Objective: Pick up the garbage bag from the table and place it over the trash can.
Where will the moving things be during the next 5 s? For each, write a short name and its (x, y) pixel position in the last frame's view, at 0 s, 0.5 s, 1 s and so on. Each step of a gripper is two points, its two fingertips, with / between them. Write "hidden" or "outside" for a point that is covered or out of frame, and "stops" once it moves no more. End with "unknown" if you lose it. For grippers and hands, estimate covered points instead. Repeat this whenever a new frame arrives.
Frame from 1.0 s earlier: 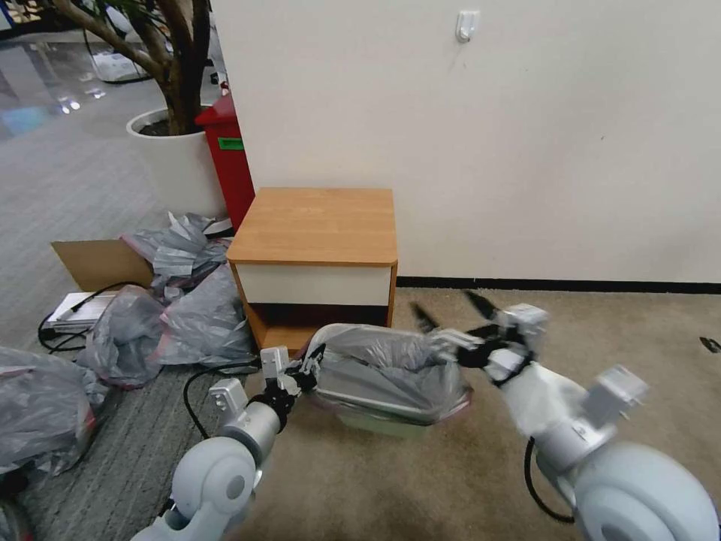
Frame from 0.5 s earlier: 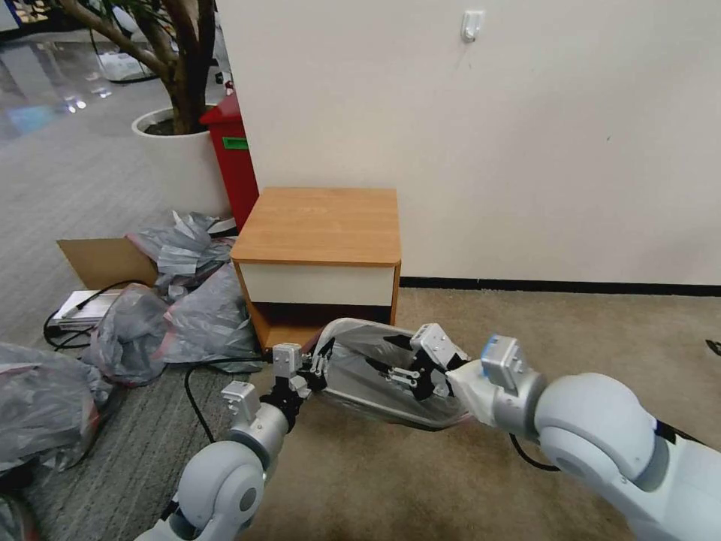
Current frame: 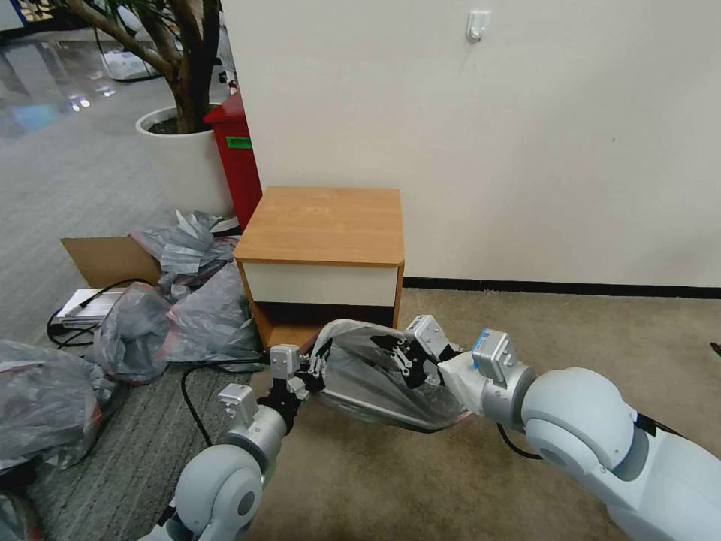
light green trash can: (389, 375) (386, 377) (383, 376) (382, 372) (383, 366) (385, 360) (385, 357) (384, 357) (382, 362) (377, 357) (370, 388)
gray garbage bag: (390, 375) (387, 377) (383, 376) (382, 371) (383, 365) (385, 359) (385, 355) (384, 356) (382, 361) (376, 355) (371, 380)
robot's left gripper: (328, 338)/(332, 338) (326, 337)/(330, 337) (325, 334)/(329, 335) (322, 324)/(326, 325) (322, 318)/(327, 319) (330, 313)/(334, 314) (330, 309)/(334, 310) (331, 310)/(335, 311) (326, 317)/(330, 318) (315, 326)/(319, 326) (307, 358)/(311, 357)
robot's right gripper: (374, 339)/(374, 339) (356, 339)/(356, 340) (351, 351)/(351, 352) (350, 351)/(350, 351) (353, 344)/(353, 344) (352, 342)/(352, 342) (358, 342)/(358, 342) (358, 344)/(358, 344) (355, 344)/(355, 344) (351, 338)/(351, 338) (409, 287)/(402, 290)

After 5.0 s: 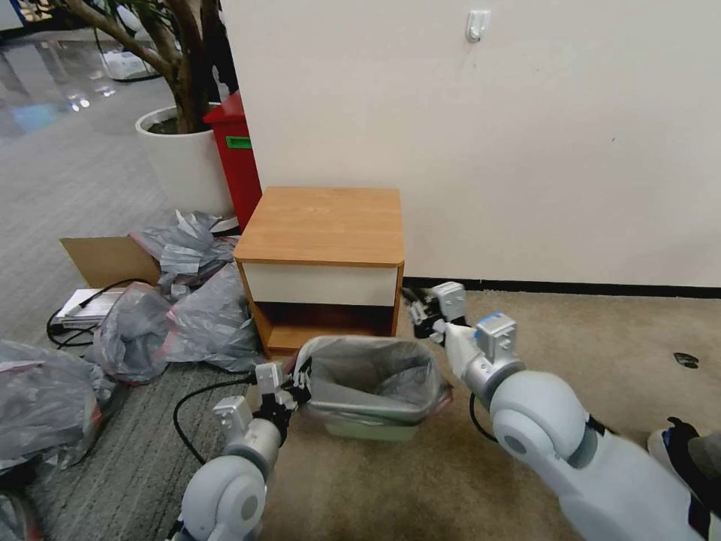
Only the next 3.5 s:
light green trash can: (370, 388) (371, 406) (373, 428) (376, 443) stops
gray garbage bag: (371, 380) (372, 398) (375, 420) (377, 437) (376, 441) (374, 441) stops
robot's left gripper: (307, 358)/(311, 357) (306, 378)/(309, 378) (308, 400)/(312, 400) (314, 413)/(318, 413) (297, 421)/(325, 419) (269, 391)/(318, 387) (212, 356)/(276, 358) (213, 360)/(277, 364)
robot's right gripper: (409, 287)/(402, 290) (503, 287)/(462, 287) (550, 322)/(490, 319) (554, 324)/(493, 320) (552, 314)/(491, 311) (531, 331)/(475, 328) (556, 361)/(493, 358) (560, 363)/(497, 359)

